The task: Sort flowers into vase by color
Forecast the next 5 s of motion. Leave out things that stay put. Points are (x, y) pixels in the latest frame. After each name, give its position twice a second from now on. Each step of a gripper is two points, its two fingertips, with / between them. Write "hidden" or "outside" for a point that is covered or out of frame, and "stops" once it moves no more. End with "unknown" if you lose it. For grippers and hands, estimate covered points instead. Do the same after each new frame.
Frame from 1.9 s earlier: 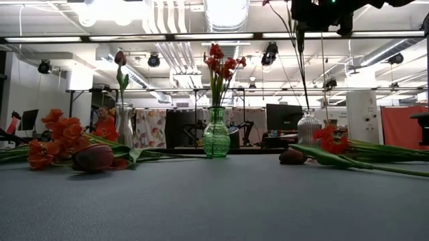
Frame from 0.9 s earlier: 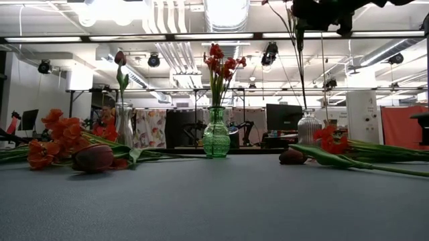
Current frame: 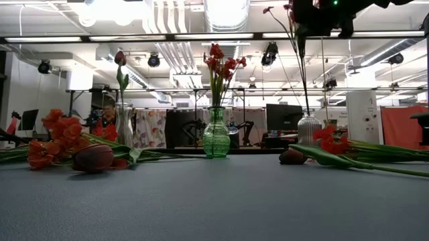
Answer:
pinkish-red flower bunch: (296, 46) (302, 60) (305, 68) (306, 72) (300, 73) (296, 72) stops
robot's left gripper: outside outside outside outside (118, 14)/(118, 11) (94, 22)/(93, 18) (14, 24)/(10, 17) outside (132, 60)/(135, 57) (155, 108)/(165, 108) (145, 101)/(150, 104)
robot's right gripper: (296, 34)/(299, 35) (295, 40)/(304, 42) (301, 49)/(315, 51) (309, 56)/(325, 60) (325, 64)/(340, 69) (332, 67)/(346, 73) (355, 70)/(370, 75) (351, 83)/(361, 94) (312, 82)/(316, 95) (308, 97)/(311, 107) (330, 125)/(338, 135)

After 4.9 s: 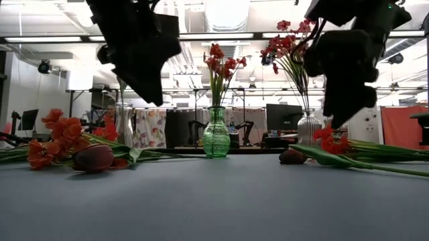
dark red tulip: (339, 161) (339, 161) (334, 156) (306, 135) (244, 88) (182, 42) (142, 18) (134, 28) (135, 34) (136, 40) (138, 47)
robot's left gripper: (150, 101)/(157, 104) (134, 68)/(128, 64) (118, 6)/outside (111, 1)/outside (98, 15)/(95, 7) (58, 50)/(52, 41) (37, 68)/(28, 62) (17, 66)/(6, 59) (21, 65)/(10, 59) (26, 64)/(15, 58) (26, 64)/(15, 58)
robot's right gripper: (327, 116)/(334, 127) (332, 159)/(342, 163) (321, 162)/(327, 162) (314, 131)/(314, 131) (191, 19)/(191, 20) outside outside (140, 1)/(140, 1) (143, 15)/(143, 15) (141, 20)/(142, 20) (139, 23)/(142, 26)

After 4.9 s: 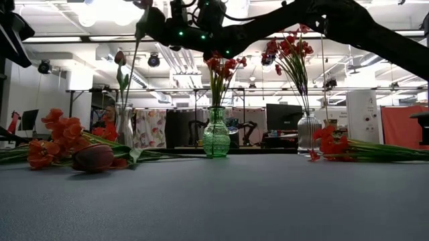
dark red tulip: (137, 44) (138, 57) (139, 70) (140, 79) stops
robot's left gripper: (26, 64)/(15, 58) (26, 64)/(16, 58) (30, 63)/(20, 58) (30, 63)/(20, 58) (30, 63)/(21, 57) (41, 59)/(33, 54) (42, 62)/(37, 56) (43, 80)/(42, 75) (26, 85)/(25, 79) (4, 89)/(6, 87) outside/(7, 105)
robot's right gripper: (140, 22)/(142, 23) (136, 34)/(141, 38) (135, 43)/(143, 49) (140, 56)/(148, 62) (145, 64)/(153, 70) (162, 59)/(170, 66) (189, 64)/(196, 73) (214, 41)/(216, 55) outside/(249, 12) outside/(270, 8) (295, 11)/(291, 30)

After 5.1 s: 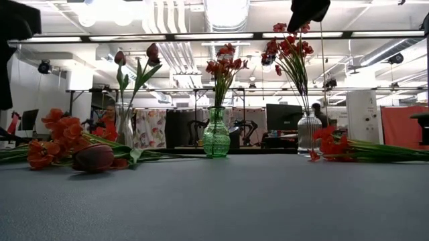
bright red flower bunch: (66, 147) (66, 147) (66, 147) (73, 139) (97, 100) hidden hidden (165, 1) (181, 2) (194, 3) (192, 3)
robot's left gripper: outside/(6, 108) outside/(3, 151) outside/(2, 171) outside (16, 102)/(16, 102) outside outside outside outside (201, 3)/(201, 2) (199, 2)/outside
robot's right gripper: (294, 10)/(291, 30) (289, 9)/(285, 28) (288, 8)/(284, 28) (286, 7)/(282, 27) (284, 7)/(278, 27) (265, 14)/(260, 33) (244, 24)/(242, 37) outside/(244, 2) outside outside outside

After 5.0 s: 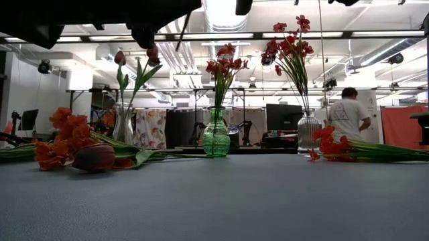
bright red flower bunch: (192, 3) (244, 1) (278, 3) (292, 13) (298, 26) (299, 35) (298, 38) (298, 38) (297, 37) (297, 38) (297, 41)
robot's left gripper: (199, 2)/outside (180, 18)/(180, 8) (151, 13)/(151, 5) (140, 18)/(140, 11) (138, 22)/(138, 17) (136, 17)/(136, 12) stops
robot's right gripper: outside outside (270, 26)/(270, 27) (288, 44)/(289, 45) (297, 51)/(298, 51) (298, 58)/(300, 58) (295, 56)/(296, 56) (296, 58)/(297, 58) (294, 57)/(295, 57) (294, 59)/(295, 59) (295, 61)/(296, 61)

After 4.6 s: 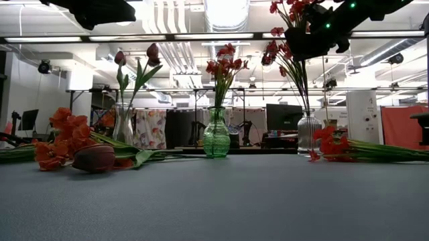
bright red flower bunch: (297, 39) (297, 42) (296, 44) (296, 47) (296, 48) (296, 49) (296, 50) (298, 66) (300, 75) stops
robot's left gripper: (135, 17)/(136, 13) (135, 17)/(136, 13) (135, 17)/(136, 13) (135, 17)/(136, 13) (135, 17)/(136, 13) (135, 17)/(136, 13) (135, 17)/(136, 13) (135, 17)/(136, 13) (135, 17)/(136, 13) (135, 20)/(135, 15) (140, 30)/(140, 25)
robot's right gripper: (294, 59)/(295, 59) (294, 61)/(295, 61) (294, 63)/(295, 63) (295, 65)/(296, 65) (295, 66)/(296, 66) (295, 68)/(296, 67) (295, 68)/(297, 67) (292, 68)/(299, 67) (293, 71)/(304, 71) (299, 71)/(311, 71) (300, 71)/(311, 74)

